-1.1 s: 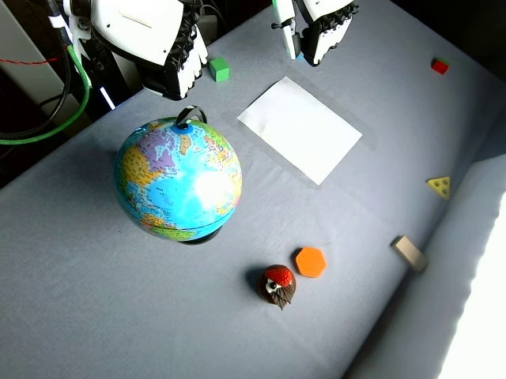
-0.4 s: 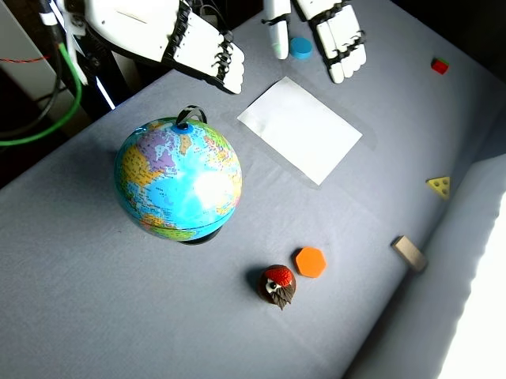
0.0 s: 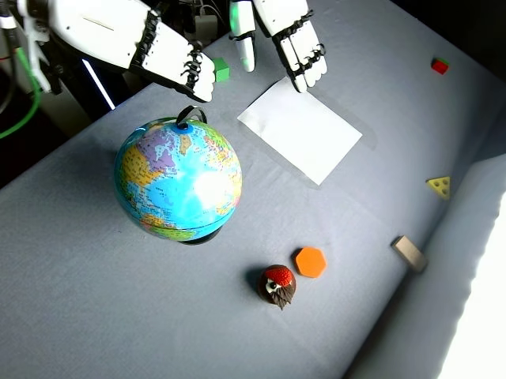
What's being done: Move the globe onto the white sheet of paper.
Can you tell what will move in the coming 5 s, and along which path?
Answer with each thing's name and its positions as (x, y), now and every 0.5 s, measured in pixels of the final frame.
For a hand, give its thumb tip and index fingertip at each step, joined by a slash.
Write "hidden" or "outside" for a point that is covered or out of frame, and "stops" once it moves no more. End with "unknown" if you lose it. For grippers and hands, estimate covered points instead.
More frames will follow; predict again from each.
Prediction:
blue globe on black stand: (178, 178) (178, 178) (178, 178) (178, 178) (178, 178) (178, 178) (178, 178) (188, 175) (218, 163) (253, 138) (286, 113)
left robot hand: (149, 41)/(210, 65) (93, 52)/(155, 79) (62, 73)/(128, 99) (35, 114)/(107, 134) (37, 156)/(113, 176) (65, 185)/(139, 207) (92, 194)/(164, 216) (115, 192)/(183, 214) (139, 181)/(204, 203) (170, 155)/(235, 177) (203, 132)/(263, 152)
right robot hand: (249, 70)/(301, 91) (247, 75)/(298, 92) (240, 84)/(290, 103) (236, 90)/(284, 110) (233, 91)/(283, 112) (233, 92)/(283, 113) (231, 93)/(281, 114) (227, 93)/(279, 115) (224, 92)/(276, 112) (223, 89)/(276, 105) (227, 87)/(278, 98)

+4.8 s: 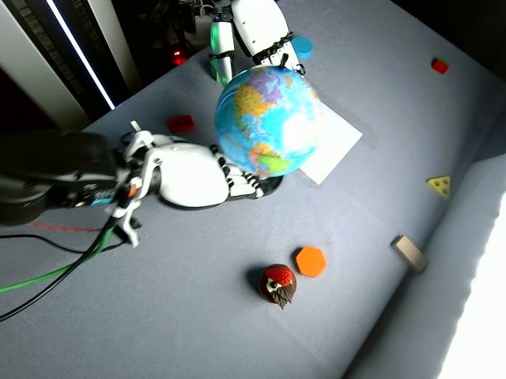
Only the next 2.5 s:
blue globe on black stand: (269, 125) (312, 95) (321, 90) (325, 88) stops
left robot hand: (187, 143)/(250, 164) (228, 116)/(283, 133) (245, 104)/(294, 124) (228, 107)/(278, 130) (190, 120)/(242, 146) (151, 133)/(206, 161)
right robot hand: (226, 87)/(278, 100) (229, 87)/(278, 96) (227, 89)/(278, 97) (218, 87)/(265, 94) (205, 83)/(245, 89) (192, 78)/(224, 84)

